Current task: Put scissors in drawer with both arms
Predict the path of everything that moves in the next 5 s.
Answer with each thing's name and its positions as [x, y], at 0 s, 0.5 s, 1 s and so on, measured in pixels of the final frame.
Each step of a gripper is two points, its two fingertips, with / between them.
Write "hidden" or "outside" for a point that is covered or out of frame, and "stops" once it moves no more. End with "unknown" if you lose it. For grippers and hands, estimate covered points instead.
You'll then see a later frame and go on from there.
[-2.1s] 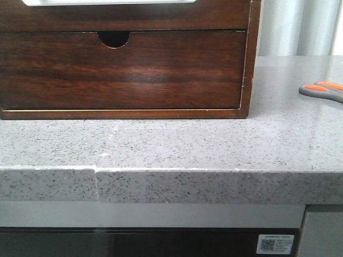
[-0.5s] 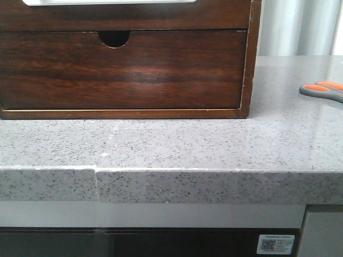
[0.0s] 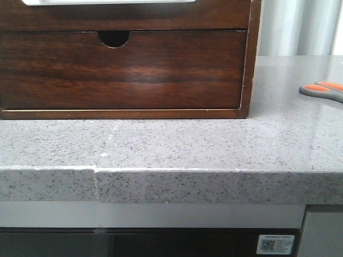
wooden drawer with white handle: [119, 10] [119, 10] [119, 10] [119, 10] [119, 9] [120, 9] [125, 12] [128, 16] stops
left gripper: outside outside outside [75, 3]/[70, 0] [66, 2]/[61, 0] [46, 1]/[42, 0] [17, 3]/[16, 0] [10, 7]/[14, 0] outside outside outside

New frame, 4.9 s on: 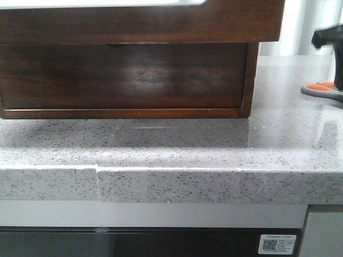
right gripper: [340, 89]/[342, 85] [335, 104]/[342, 97] [341, 104]/[342, 99] outside outside outside outside outside outside outside outside

